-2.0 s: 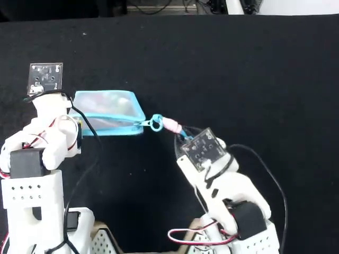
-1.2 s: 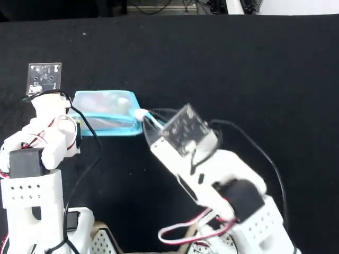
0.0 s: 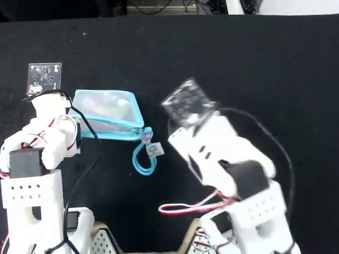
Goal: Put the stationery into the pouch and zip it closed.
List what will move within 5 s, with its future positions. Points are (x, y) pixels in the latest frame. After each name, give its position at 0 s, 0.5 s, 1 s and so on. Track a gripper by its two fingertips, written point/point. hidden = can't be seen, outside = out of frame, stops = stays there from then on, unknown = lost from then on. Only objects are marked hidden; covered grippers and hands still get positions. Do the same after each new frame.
translucent blue zipper pouch: (105, 115) (105, 115) (107, 113) (108, 112) (109, 111) (105, 109) (100, 98) (105, 97) (106, 99) (104, 101) (112, 90)
left gripper: (67, 116)/(74, 119) (67, 116)/(74, 118) (68, 115)/(75, 117) (69, 114)/(75, 116) (68, 112)/(76, 114) (46, 94)/(64, 92) (65, 125)/(84, 128) (72, 104)/(88, 106) (84, 101)/(101, 105) (101, 128)/(124, 138) (87, 120)/(111, 124)
right gripper: (168, 117)/(186, 105) (145, 141)/(161, 132) (146, 136)/(159, 128) (147, 131)/(156, 124) (147, 124)/(154, 119) (141, 109)/(148, 104) (138, 100)/(144, 95) (131, 115)/(137, 109) (126, 122)/(131, 116) (123, 116)/(128, 109) (127, 111)/(132, 104)

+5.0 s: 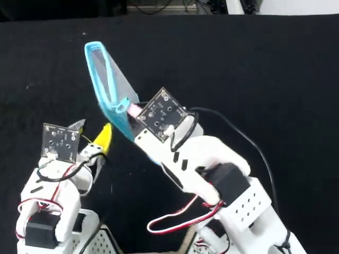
translucent blue zipper pouch: (112, 90) (111, 92) (112, 90) (114, 89) (116, 87) (115, 93) (113, 98) (113, 103) (117, 104) stops
left gripper: (86, 120)/(110, 123) (103, 126)/(128, 135) (103, 119)/(128, 128) (104, 111)/(127, 120) (104, 104)/(127, 112) (103, 111)/(120, 117) (102, 117)/(114, 123) (102, 123)/(110, 128) (109, 125)/(116, 130) (111, 125)/(119, 130) (111, 125)/(119, 131)
right gripper: (127, 111)/(132, 104) (127, 111)/(132, 104) (127, 111)/(132, 104) (127, 111)/(132, 104) (127, 111)/(132, 104) (133, 119)/(139, 113) (139, 128)/(145, 122) (143, 136)/(151, 128) (140, 145)/(157, 123) (129, 145)/(147, 120) (123, 136)/(141, 114)

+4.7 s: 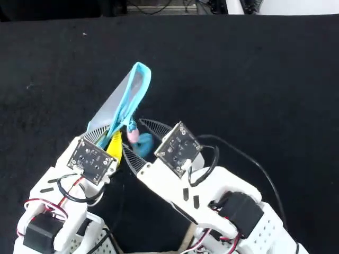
right gripper: (122, 143)/(139, 120) (123, 132)/(142, 111) (126, 123)/(145, 102) (126, 121)/(146, 100) (130, 118)/(141, 106) (140, 107)/(145, 101) (148, 92)/(153, 86) (154, 77)/(159, 72) (159, 62)/(165, 58) (165, 63)/(171, 60) (171, 76)/(177, 73)

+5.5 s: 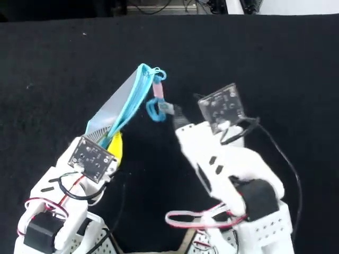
translucent blue zipper pouch: (120, 105) (125, 107) (130, 108) (135, 110) (140, 131) (143, 141) (143, 141) (143, 141) (143, 141) (143, 141) (146, 139)
left gripper: (113, 126)/(120, 131) (125, 120)/(133, 125) (136, 114)/(145, 118) (148, 107)/(157, 112) (129, 100)/(152, 107) (87, 110)/(103, 114) (71, 131)/(77, 134) (74, 147)/(80, 149) (93, 152)/(98, 154) (97, 151)/(102, 154) (93, 152)/(98, 154)
right gripper: (174, 104)/(194, 95) (185, 112)/(200, 106) (195, 120)/(206, 117) (205, 129)/(211, 128) (205, 129)/(211, 128) (205, 128)/(211, 127) (207, 136)/(213, 135) (210, 149)/(216, 147) (211, 154)/(217, 152) stops

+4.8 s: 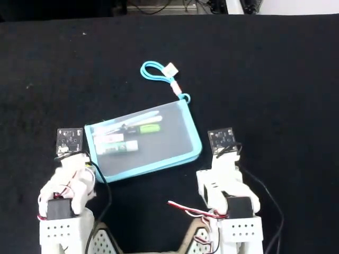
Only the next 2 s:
translucent blue zipper pouch: (143, 141) (150, 135) stops
left gripper: (82, 149)/(87, 151) (109, 156)/(114, 158) (76, 145)/(81, 147) (69, 143)/(74, 145) (69, 143)/(74, 145)

